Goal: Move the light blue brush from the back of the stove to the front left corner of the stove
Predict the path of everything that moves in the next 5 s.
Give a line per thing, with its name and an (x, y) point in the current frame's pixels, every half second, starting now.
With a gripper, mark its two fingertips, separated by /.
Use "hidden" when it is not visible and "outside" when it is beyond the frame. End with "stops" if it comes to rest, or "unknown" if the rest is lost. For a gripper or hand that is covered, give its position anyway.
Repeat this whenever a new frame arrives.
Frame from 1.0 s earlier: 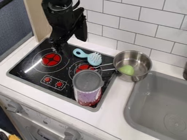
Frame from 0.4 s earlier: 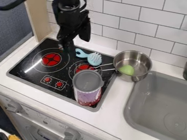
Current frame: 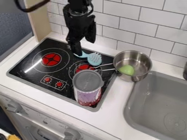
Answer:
light blue brush: (89, 57) (89, 57) (91, 57) (92, 56) (87, 48) (52, 38) (24, 55) (15, 71) (25, 75) (26, 74) (26, 74)
black robot gripper: (79, 56)/(93, 43) (83, 60)/(96, 49) (86, 62)/(95, 54) (86, 59)/(90, 55) (82, 52)/(86, 47) (47, 43)/(51, 38) (20, 59)/(24, 53) (12, 74)/(16, 68) (21, 78)/(25, 72) (23, 77)/(28, 70) (21, 75)/(33, 63)

